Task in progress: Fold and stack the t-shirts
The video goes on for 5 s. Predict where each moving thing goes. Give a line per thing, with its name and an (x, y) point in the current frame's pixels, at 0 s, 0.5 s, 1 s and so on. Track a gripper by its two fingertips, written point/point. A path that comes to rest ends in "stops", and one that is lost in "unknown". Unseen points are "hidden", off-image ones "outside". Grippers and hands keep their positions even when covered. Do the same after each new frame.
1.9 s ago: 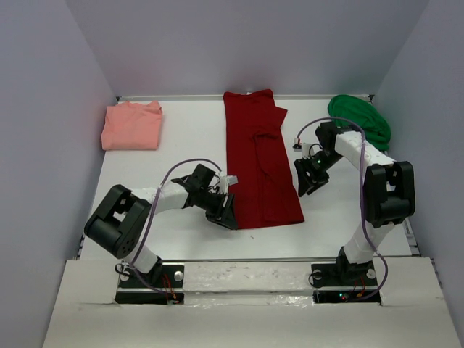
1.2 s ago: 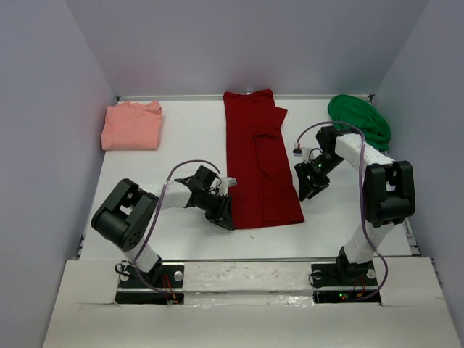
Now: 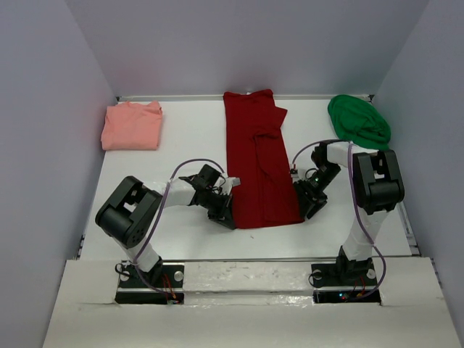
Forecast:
dark red t-shirt: (260, 161) (260, 161) (260, 161) (260, 159) (259, 154) (258, 148) (257, 143) (256, 140) (255, 137) stops
robot's left gripper: (235, 228)/(235, 228) (235, 228)/(235, 228) (234, 227)/(234, 227) (237, 219)/(237, 219) (237, 209)/(237, 209) (242, 185)/(242, 185) (238, 172)/(238, 172) (227, 156)/(227, 156) (230, 153)/(230, 153) (232, 140)/(232, 140) (232, 143)/(232, 143)
robot's right gripper: (301, 218)/(307, 218) (300, 220)/(306, 220) (301, 221)/(302, 221) (301, 219)/(301, 219) (302, 204)/(302, 204) (299, 190)/(299, 190) (295, 171)/(295, 171) (292, 161)/(292, 161) (290, 152)/(290, 152) (288, 147)/(288, 147) (287, 139)/(287, 139)

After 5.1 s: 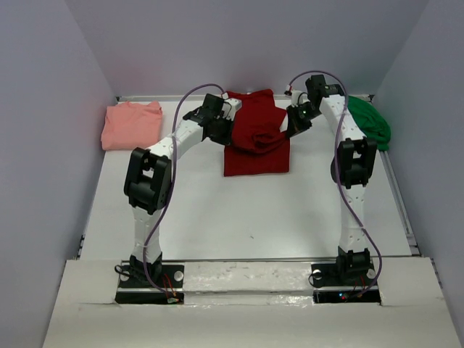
robot's left gripper: (232, 143)/(232, 143) (233, 141)/(233, 141) (229, 145)/(229, 145) (217, 136)/(237, 141) (206, 116)/(226, 125) (205, 175)/(219, 178) (216, 174)/(225, 174) (222, 171)/(228, 170) (227, 173)/(229, 173) (234, 177)/(236, 177) (234, 177)/(235, 177)
robot's right gripper: (287, 138)/(287, 138) (285, 140)/(285, 140) (282, 142)/(286, 141) (280, 142)/(292, 139) (298, 121)/(312, 115) (292, 174)/(303, 171) (286, 173)/(296, 172) (280, 164)/(290, 164) (279, 163)/(288, 163) (279, 164)/(288, 164) (288, 170)/(299, 168)

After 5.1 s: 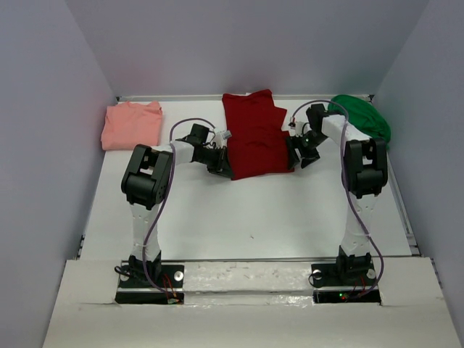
robot's left gripper: (234, 177)/(235, 177) (236, 177)/(236, 177) (236, 177)/(236, 177) (235, 177)/(235, 177) (234, 177)/(234, 177) (234, 177)/(234, 177) (234, 177)/(234, 177) (234, 177)/(234, 177) (234, 177)/(234, 177) (233, 172)/(233, 172) (230, 161)/(230, 161)
robot's right gripper: (290, 169)/(303, 167) (293, 169)/(305, 167) (288, 170)/(298, 169) (283, 173)/(290, 172) (288, 174)/(296, 172) (294, 174)/(301, 172) (292, 172)/(299, 170) (289, 171)/(296, 170) (290, 172)/(290, 172) (291, 173)/(291, 173) (295, 167)/(295, 167)

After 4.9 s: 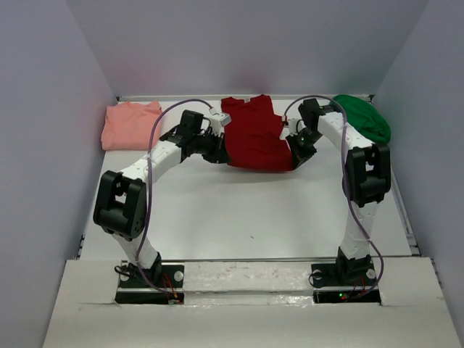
dark red t-shirt: (255, 135) (254, 132) (254, 129) (253, 127) (252, 125) (252, 123) stops
robot's left gripper: (230, 161)/(230, 161) (230, 158)/(230, 158) (229, 132)/(229, 132) (230, 125)/(230, 125) (226, 117)/(226, 117) (224, 114)/(224, 114) (228, 108)/(228, 108) (231, 104)/(231, 104) (208, 117)/(224, 124) (146, 82)/(172, 84) (124, 143)/(150, 145)
robot's right gripper: (295, 168)/(295, 168) (294, 147)/(294, 147) (291, 142)/(291, 142) (290, 125)/(290, 125) (285, 115)/(285, 115) (281, 114)/(281, 114) (282, 113)/(282, 113) (275, 116)/(291, 104) (280, 120)/(296, 108) (286, 101)/(303, 83) (266, 121)/(270, 102)

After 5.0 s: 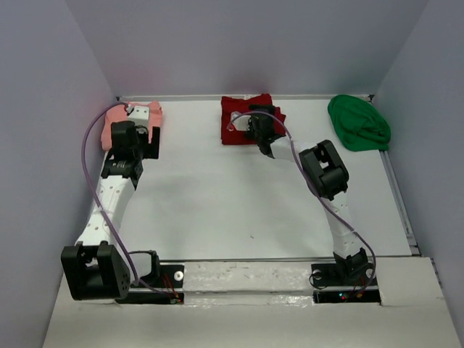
dark red t-shirt: (252, 121) (252, 121) (252, 121) (252, 121) (252, 121) (254, 128) (257, 139) (253, 147) (250, 155) stops
robot's left gripper: (126, 141)/(152, 144) (118, 139)/(145, 141) (120, 139)/(147, 141) (124, 138)/(150, 140) (125, 137)/(151, 139) (127, 137)/(153, 140) (131, 136)/(156, 140) (132, 136)/(157, 140) (133, 130)/(158, 134) (142, 131)/(166, 135) (145, 136)/(167, 139)
robot's right gripper: (266, 122)/(270, 104) (256, 97)/(259, 80) (249, 116)/(251, 99) (256, 115)/(258, 97) (260, 122)/(263, 105) (264, 132)/(269, 114) (265, 147)/(269, 128) (258, 160)/(261, 141) (253, 138)/(257, 117) (261, 106)/(274, 89) (248, 160)/(253, 151)

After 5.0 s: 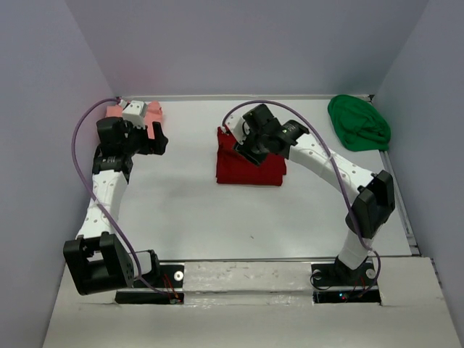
robot's left gripper: (145, 136)/(167, 139) (148, 138)/(170, 141) (151, 142)/(172, 145) (152, 141)/(173, 145) (155, 141)/(175, 145) (156, 142)/(176, 146) (165, 148)/(178, 150) (187, 168)/(194, 164) (201, 174)/(204, 167) (216, 170)/(219, 162) (219, 166)/(221, 157)
robot's right gripper: (248, 160)/(253, 151) (232, 177)/(238, 165) (217, 188)/(223, 174) (216, 190)/(222, 175) (217, 187)/(223, 171) (218, 183)/(221, 173) (224, 177)/(224, 177) (234, 179)/(234, 179) (225, 167)/(225, 167) (229, 175)/(229, 175) (230, 173)/(230, 173)

